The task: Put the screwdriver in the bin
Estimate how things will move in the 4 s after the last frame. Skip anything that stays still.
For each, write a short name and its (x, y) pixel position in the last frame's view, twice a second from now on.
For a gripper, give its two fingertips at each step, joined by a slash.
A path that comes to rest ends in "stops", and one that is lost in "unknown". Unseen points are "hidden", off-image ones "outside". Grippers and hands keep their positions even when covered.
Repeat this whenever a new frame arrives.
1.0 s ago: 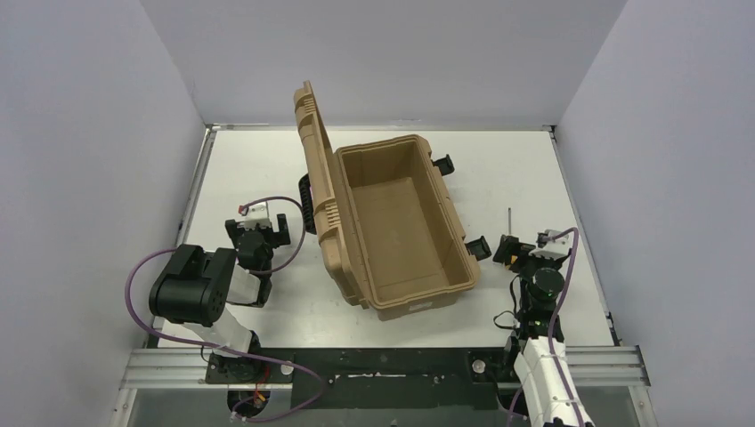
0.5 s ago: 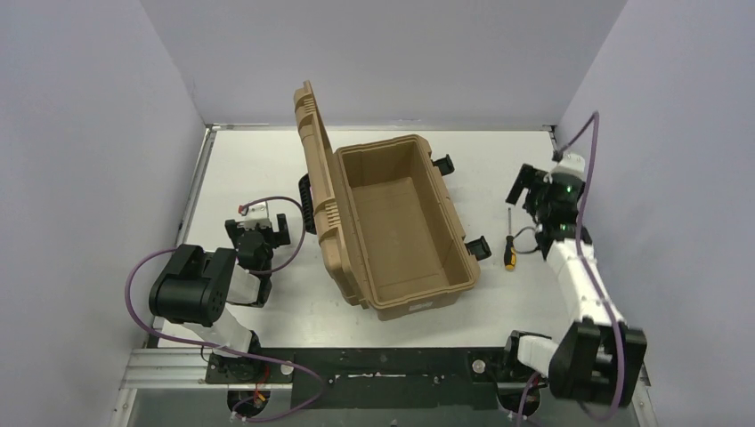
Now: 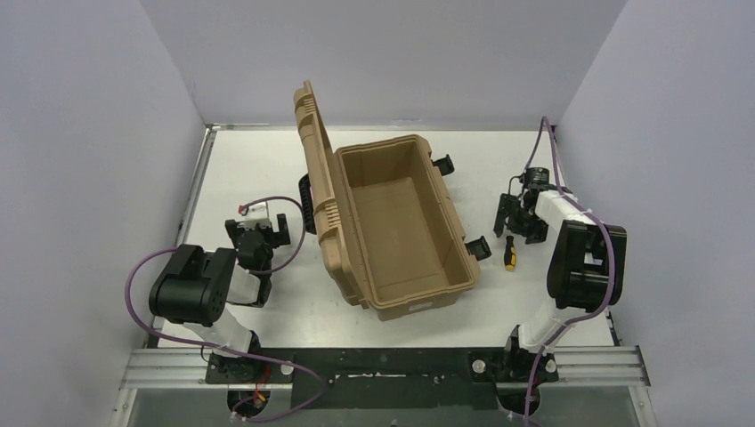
screwdriver with black and yellow handle: (510, 239) (510, 239) (515, 161) (426, 176) (397, 223) (395, 237) stops
right gripper: (497, 235)/(528, 242) (506, 243)/(513, 244) (510, 164)/(518, 165) (421, 179)/(431, 180) (394, 227)/(402, 225) (386, 243)/(411, 237) (397, 200)/(437, 196) (476, 182)/(517, 191) (496, 229)/(541, 240)

